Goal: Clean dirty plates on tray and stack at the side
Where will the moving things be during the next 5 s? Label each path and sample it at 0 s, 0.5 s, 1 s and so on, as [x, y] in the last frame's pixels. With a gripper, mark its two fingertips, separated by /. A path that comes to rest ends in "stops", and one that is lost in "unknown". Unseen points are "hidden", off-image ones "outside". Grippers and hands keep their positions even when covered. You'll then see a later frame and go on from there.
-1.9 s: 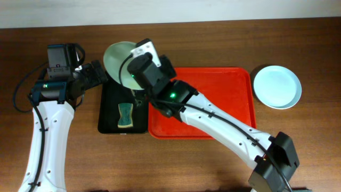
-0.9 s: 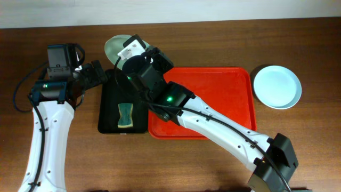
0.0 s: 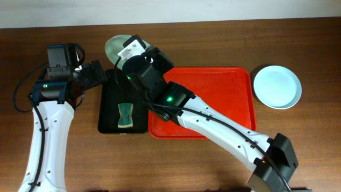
pale green plate: [129, 55] [129, 55] [130, 55] [130, 57] [135, 65] [184, 62] [261, 68] [291, 83] [282, 87] [278, 86] [278, 86]
right gripper: [145, 58]/[149, 56] [145, 58]/[149, 56] [146, 58]/[149, 57] [147, 60]/[151, 60] [153, 70]/[156, 72] [205, 66]/[207, 69] [280, 73]/[281, 76] [306, 89]/[307, 92] [295, 93]/[299, 98] [276, 89]/[287, 105] [227, 78]/[227, 91]

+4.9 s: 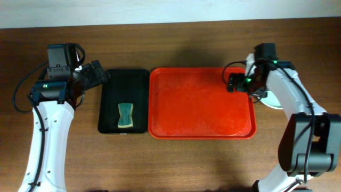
right gripper: [229, 78]/[229, 91] [220, 79]/[220, 93] [218, 79]/[218, 94] [218, 79]/[218, 94] [220, 75]/[220, 91] [223, 69]/[223, 87] [250, 84]/[267, 94] [266, 116]/[306, 110] [254, 129]/[290, 123] [243, 121]/[276, 117] [237, 116]/[267, 112]

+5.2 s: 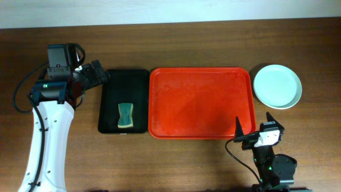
left gripper: [80, 74]/[107, 78] [80, 74]/[107, 78] [67, 77]/[99, 81] [25, 146]/[66, 133] [42, 167]/[80, 154] [48, 133]/[84, 127] [57, 120]/[90, 119] [69, 122]/[100, 120] [81, 124]/[109, 122] stops

